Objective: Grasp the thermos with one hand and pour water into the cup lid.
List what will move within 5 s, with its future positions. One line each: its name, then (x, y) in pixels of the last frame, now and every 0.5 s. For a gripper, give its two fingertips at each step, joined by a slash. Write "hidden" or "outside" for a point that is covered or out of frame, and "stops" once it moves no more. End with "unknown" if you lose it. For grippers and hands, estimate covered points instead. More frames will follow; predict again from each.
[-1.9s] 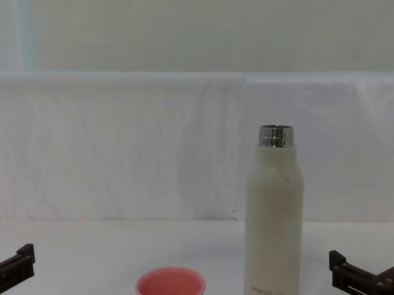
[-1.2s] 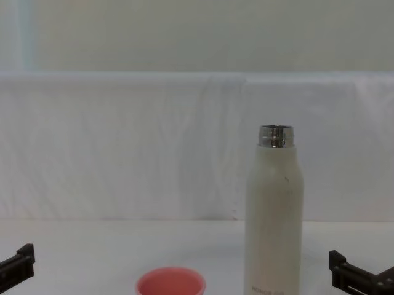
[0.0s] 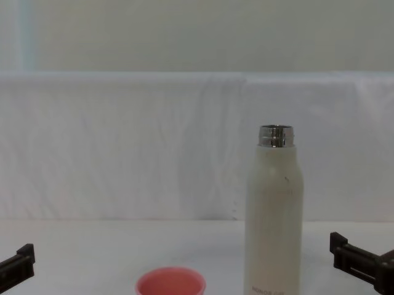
robot's right gripper: (332, 232)/outside (311, 230)/(370, 220) (295, 225)/(349, 217) (282, 221)/(334, 215) (270, 221)/(320, 215) (264, 217)/(313, 211) (252, 214)/(301, 207) (248, 209)/(296, 202) (243, 207)/(292, 200) stops

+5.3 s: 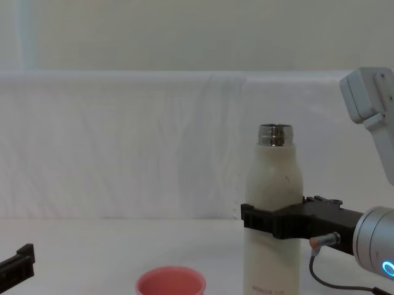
white thermos bottle: (273, 218) (282, 214) (290, 210) (300, 205) (305, 203) (288, 218) (277, 232) (276, 240) (276, 243) stops
robot's right gripper: (243, 206)/(289, 199) (243, 206)/(289, 199) (250, 202)/(297, 194) (271, 188)/(318, 170) (271, 206)/(311, 168) (256, 233)/(286, 182) (252, 252)/(273, 194) (255, 265)/(270, 204) (256, 272)/(264, 210) (258, 274)/(262, 210) (257, 272)/(258, 208)

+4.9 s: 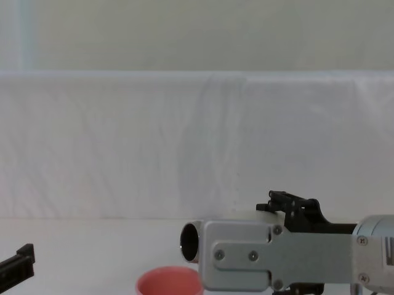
white thermos bottle: (276, 243) (275, 241) (277, 239) (278, 237) (278, 235) (278, 236) (277, 236) (276, 237) (276, 233) (277, 226) (277, 216)
robot's right gripper: (257, 272)/(259, 209) (257, 271)/(255, 207) (261, 267)/(258, 204) (263, 264)/(258, 201) (263, 263)/(259, 200) (263, 263)/(259, 200) (262, 265)/(258, 202) (262, 266)/(257, 203) (261, 266)/(256, 203) (256, 257)/(259, 194) (264, 230)/(285, 172)

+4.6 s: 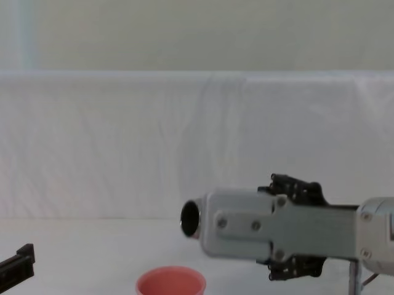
white thermos bottle: (277, 225) (277, 214) (278, 202) (278, 191) (269, 199) (259, 207) (253, 213) (251, 215) stops
robot's right gripper: (255, 252)/(261, 190) (266, 226)/(290, 170) (272, 186)/(315, 151) (243, 187)/(289, 166) (228, 188)/(275, 180) (226, 193)/(271, 186) (222, 199)/(267, 192) (221, 201)/(265, 194) (222, 205)/(266, 197) stops

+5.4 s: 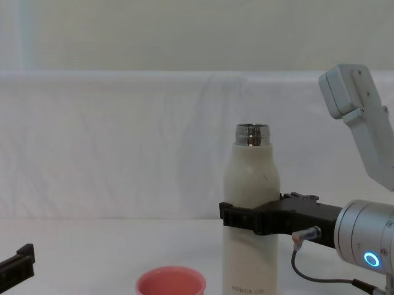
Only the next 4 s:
robot's right gripper: (221, 205)/(267, 197) (225, 204)/(271, 197) (232, 204)/(279, 196) (239, 204)/(287, 195) (252, 196)/(302, 190) (253, 217)/(305, 206) (242, 249)/(295, 236) (243, 246)/(295, 234) (243, 245)/(296, 232)

